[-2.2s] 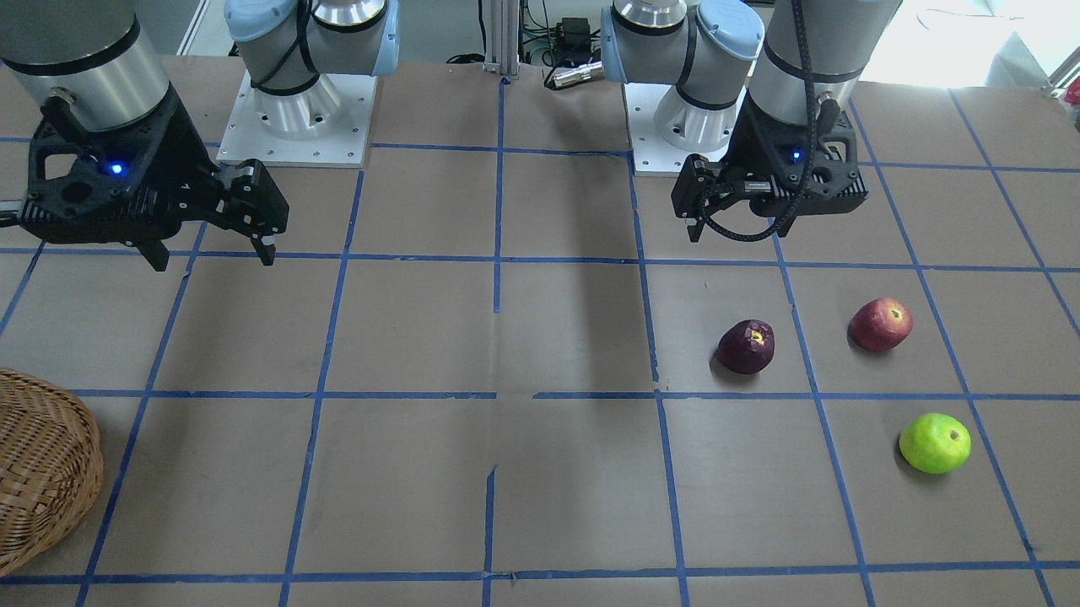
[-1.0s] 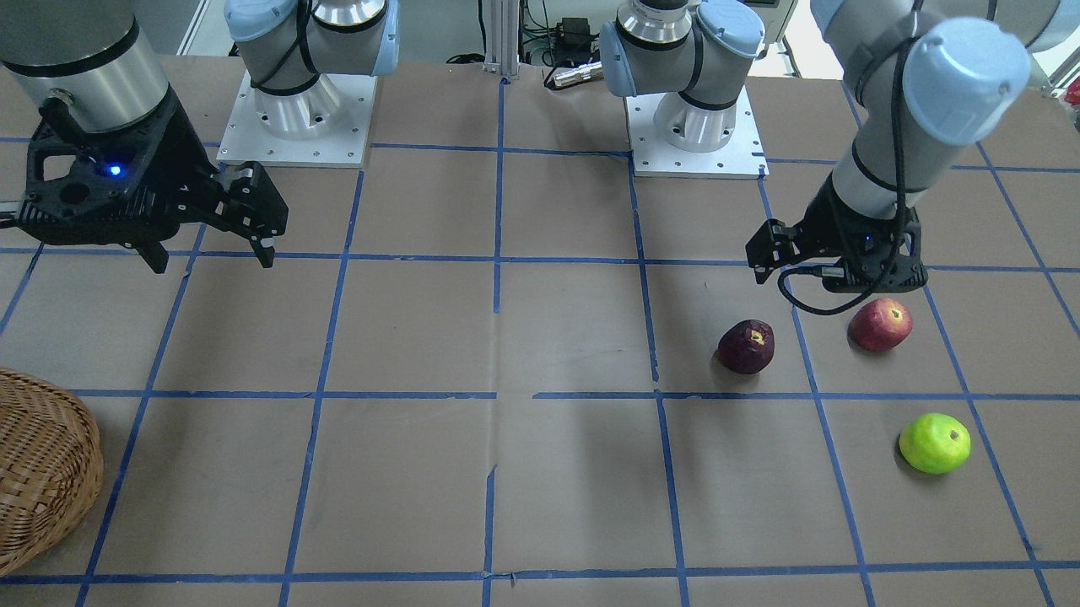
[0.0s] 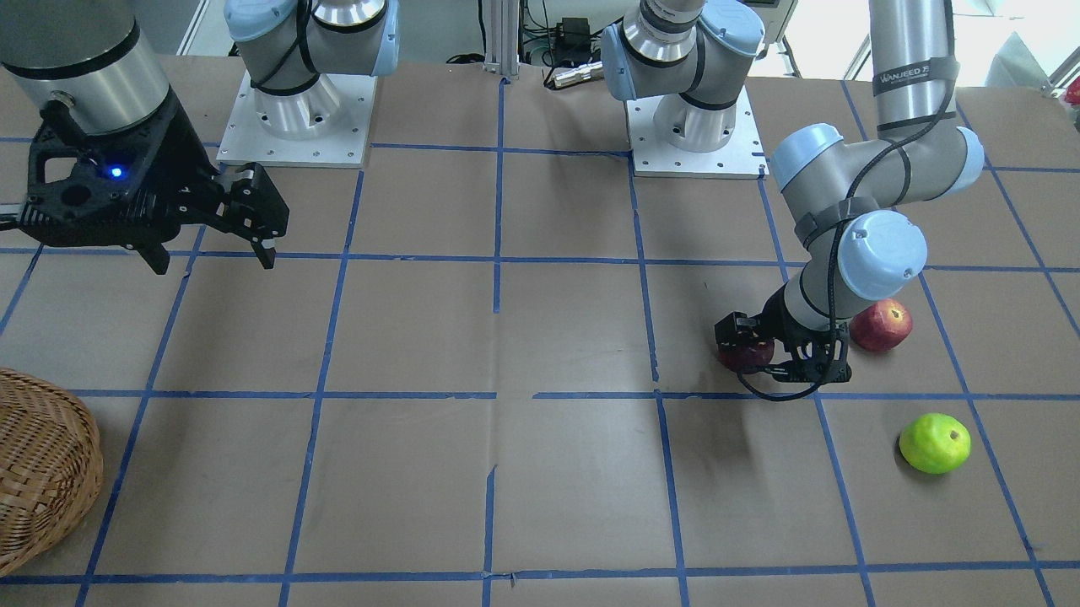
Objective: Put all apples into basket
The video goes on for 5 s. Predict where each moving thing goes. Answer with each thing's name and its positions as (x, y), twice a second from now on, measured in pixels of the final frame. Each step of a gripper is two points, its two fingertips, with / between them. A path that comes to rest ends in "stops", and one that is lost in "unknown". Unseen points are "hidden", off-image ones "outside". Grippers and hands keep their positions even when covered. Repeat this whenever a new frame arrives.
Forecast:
dark purple apple: (746, 346) (709, 343) (671, 340) (606, 347) (515, 363) (499, 368) (497, 372) (494, 374) (494, 374) (494, 374) hidden
robot's left gripper: (780, 347)/(724, 347) (772, 343)/(727, 343) (737, 327)/(690, 330) (605, 340)/(558, 349) (528, 359)/(481, 363) (525, 362)/(465, 368) (579, 334)/(513, 342) (735, 284)/(666, 289) (879, 254)/(808, 257) (922, 276)/(858, 275) (918, 301)/(860, 302)
robot's right gripper: (268, 259)/(172, 265) (268, 260)/(172, 265) (268, 260)/(172, 265) (269, 260)/(172, 266) (268, 261)/(172, 266) (268, 261)/(172, 266) (287, 259)/(194, 266) (394, 283)/(312, 293) (505, 337)/(436, 346) (528, 369)/(466, 376) (518, 370)/(461, 376)

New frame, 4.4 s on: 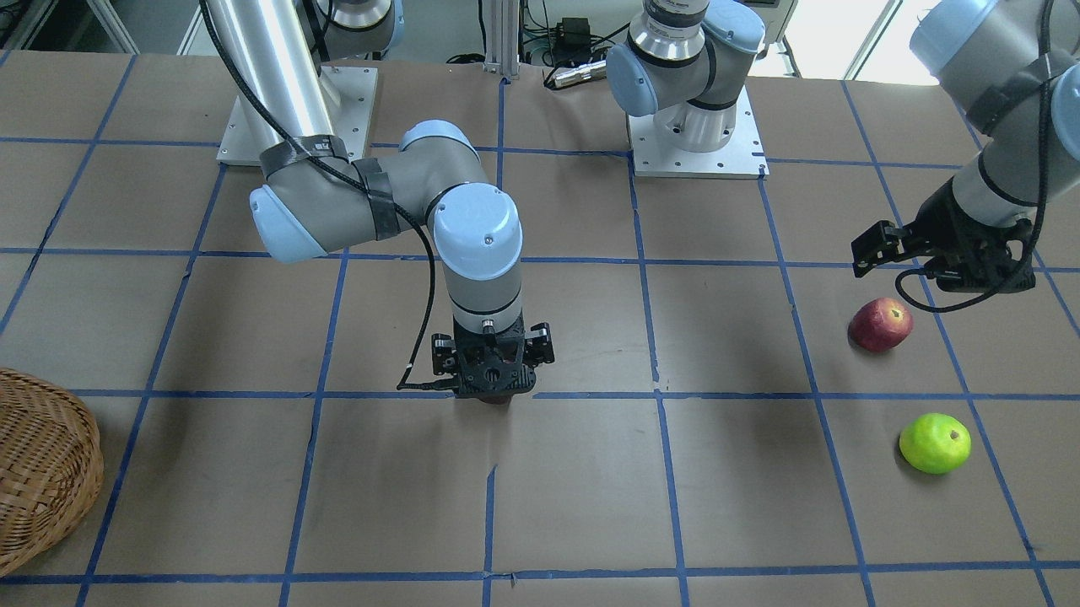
dark purple apple: (494, 374) hidden hidden (186, 408) hidden hidden hidden hidden hidden hidden hidden
red apple: (879, 324) (879, 324) (879, 324) (877, 324) (868, 324) (859, 324) (790, 332) (653, 351) (543, 367) (517, 376) (491, 386)
robot's left gripper: (921, 273)/(856, 272) (917, 298)/(858, 298) (921, 321)/(864, 317) (907, 332)/(852, 324) (900, 331)/(849, 324) (891, 322)/(847, 321) (830, 330)/(784, 339) (670, 343)/(626, 360) (546, 359)/(501, 374) (525, 356)/(470, 374) (605, 309)/(545, 328)
robot's right gripper: (528, 366)/(465, 373) (520, 370)/(462, 376) (481, 381)/(427, 387) (179, 401)/(107, 409) outside outside outside (18, 400)/outside (95, 389)/outside (108, 388)/(8, 401) (177, 376)/(87, 394)

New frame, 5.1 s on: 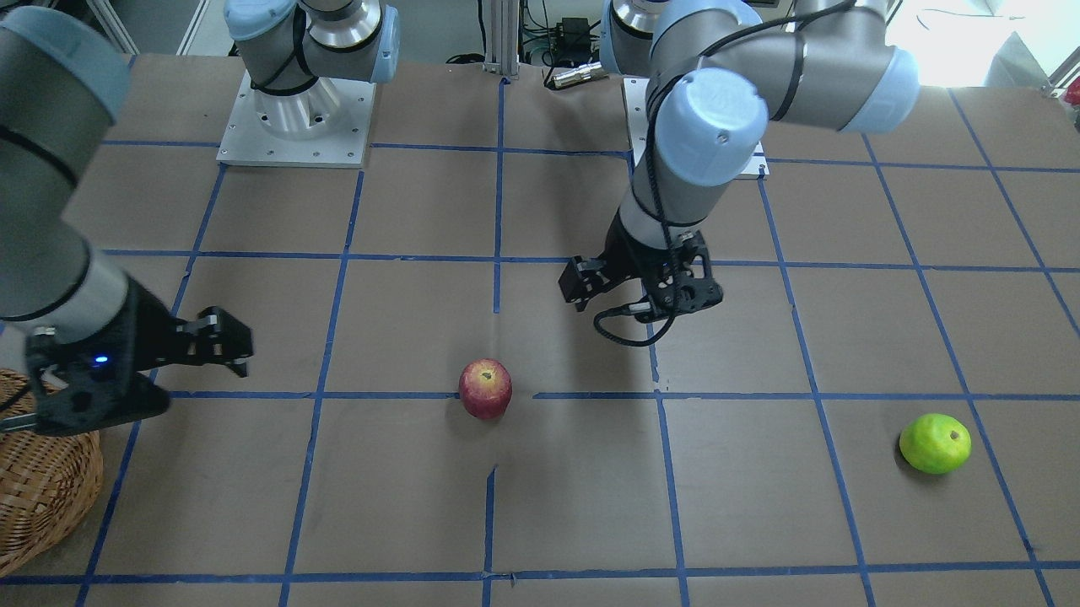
red apple: (484, 388) (484, 388) (484, 389) (484, 392) (466, 397) (318, 407) (67, 420) hidden hidden hidden hidden
green apple: (935, 442) (935, 442) (935, 442) (935, 442) (935, 442) (934, 436) (906, 417) (752, 385) (611, 360) (523, 357) (498, 368)
robot's left gripper: (638, 292)/(576, 308) (785, 258)/(716, 265) (930, 337)/(861, 344) (983, 415)/(915, 415) (976, 448)/(911, 446) (959, 446)/(901, 444) (951, 424)/(896, 423) (811, 383)/(758, 393) (595, 350)/(542, 366) (530, 362)/(479, 377) (545, 346)/(484, 361)
robot's right gripper: (227, 369)/(140, 389) (441, 356)/(368, 368) (514, 372)/(450, 380) (518, 372)/(459, 377) (508, 387)/(457, 391) (355, 394)/(295, 396) (66, 415)/outside outside outside (10, 389)/outside (80, 383)/outside

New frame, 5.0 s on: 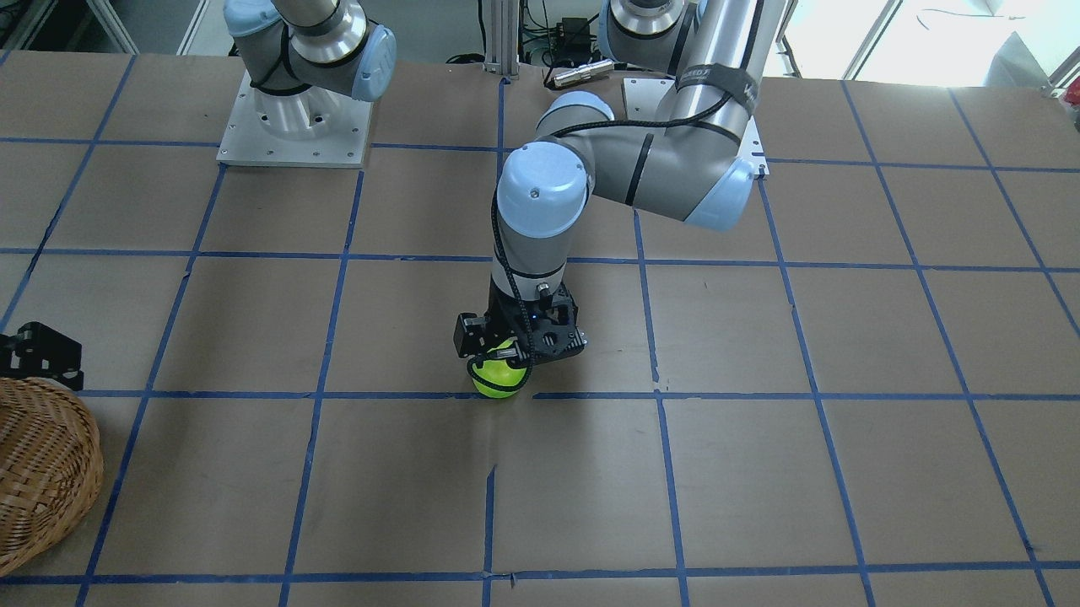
robot's left gripper: (543, 348)/(482, 363) (658, 237)/(583, 247) (745, 209)/(667, 210) (757, 215)/(679, 216) (760, 202)/(682, 204) stops
robot's right gripper: (76, 383)/outside (246, 365)/(166, 379) (466, 363)/(396, 366) (531, 367)/(468, 368) (530, 365)/(472, 365) (521, 382)/(468, 383) (308, 395)/(242, 400) (39, 437)/outside outside (3, 421)/outside (234, 297)/(144, 313)

